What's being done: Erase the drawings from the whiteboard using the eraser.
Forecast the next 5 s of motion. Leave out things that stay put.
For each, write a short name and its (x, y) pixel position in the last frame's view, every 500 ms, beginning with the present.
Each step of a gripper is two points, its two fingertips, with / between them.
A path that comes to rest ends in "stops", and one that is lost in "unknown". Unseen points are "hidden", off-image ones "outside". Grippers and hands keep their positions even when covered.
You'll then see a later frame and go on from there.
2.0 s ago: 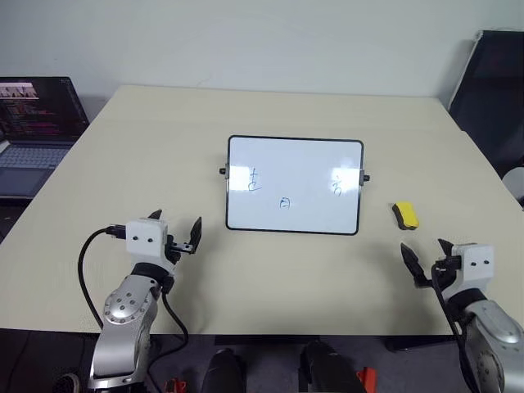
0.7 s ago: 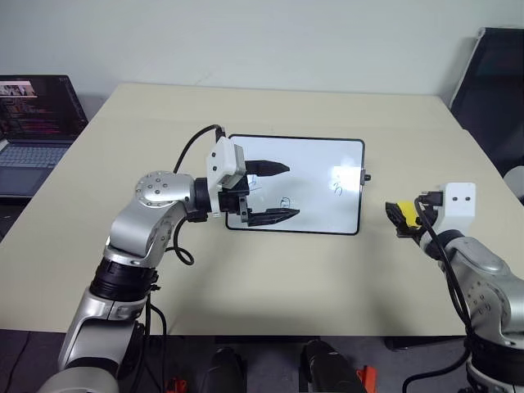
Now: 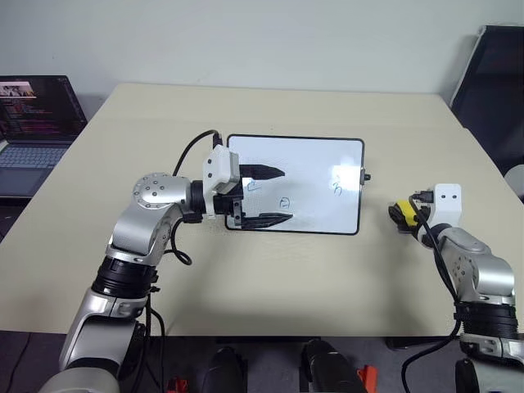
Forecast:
yellow and black eraser: (405, 215) (406, 213) (398, 219) (352, 185) (346, 197) (345, 180) (337, 200) (328, 220) (315, 226) (311, 231) (313, 239)
left gripper: (285, 174)/(293, 216) (280, 179)/(288, 219) (250, 193)/(268, 227) (264, 179)/(283, 214) (267, 182)/(286, 216) (268, 189)/(286, 223) (253, 197)/(271, 229) (222, 208)/(242, 236) (209, 214)/(231, 240) stops
right gripper: (389, 206)/(422, 201) (394, 205)/(412, 202) (378, 213)/(401, 211) (337, 183)/(358, 178) (332, 196)/(351, 188) (332, 179)/(351, 173) (324, 201)/(341, 192) (309, 218)/(329, 211) (294, 226)/(314, 216) (290, 233)/(309, 222) (293, 242)/(312, 229)

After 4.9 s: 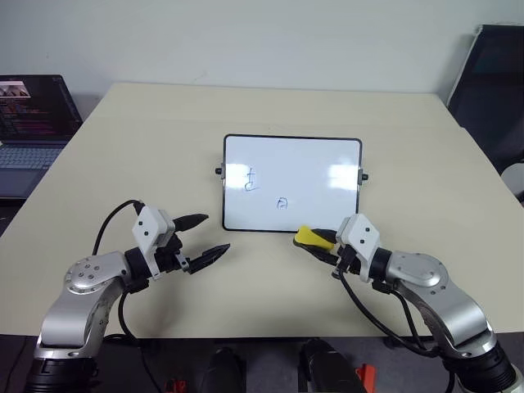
yellow and black eraser: (314, 239) (313, 241) (291, 208) (291, 209) (291, 210) (292, 212) (291, 205) (294, 206) (298, 207) (273, 187) (253, 170)
left gripper: (209, 216)/(230, 244) (212, 217)/(233, 245) (219, 216)/(239, 246) (221, 217)/(240, 247) (222, 218)/(241, 248) (222, 219)/(242, 249) (221, 219)/(242, 249) (205, 212)/(228, 239) (190, 205)/(215, 229) (189, 200)/(215, 224) (193, 196)/(217, 222)
right gripper: (293, 242)/(312, 229) (292, 242)/(310, 230) (277, 211)/(290, 198) (280, 214)/(288, 200) (283, 217)/(287, 201) (285, 219)/(288, 203) (282, 211)/(287, 196) (281, 210)/(292, 196) (279, 210)/(296, 196) (257, 190)/(272, 177) (242, 174)/(254, 160)

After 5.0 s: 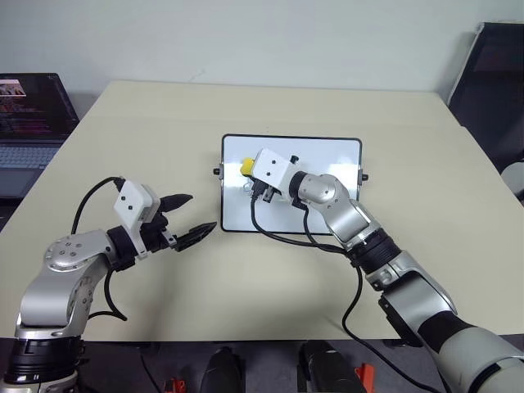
yellow and black eraser: (253, 170) (253, 194) (259, 197) (299, 181) (338, 165) (399, 209) (411, 218) (417, 213) (423, 203) (414, 218) (414, 218)
left gripper: (193, 196)/(217, 222) (194, 193)/(217, 220) (196, 197)/(219, 223) (215, 191)/(236, 219) (234, 184)/(253, 216) (299, 185)/(307, 223) (334, 193)/(335, 234) (336, 190)/(339, 231) (335, 184)/(341, 224) (332, 183)/(340, 223) (245, 157)/(272, 179)
right gripper: (242, 174)/(254, 160) (246, 202)/(249, 185) (252, 204)/(255, 189) (286, 183)/(300, 172) (321, 161)/(344, 156) (384, 202)/(405, 198) (398, 212)/(417, 208) (404, 206)/(424, 203) (410, 194)/(431, 192) (394, 205)/(431, 202) (397, 205)/(439, 204)

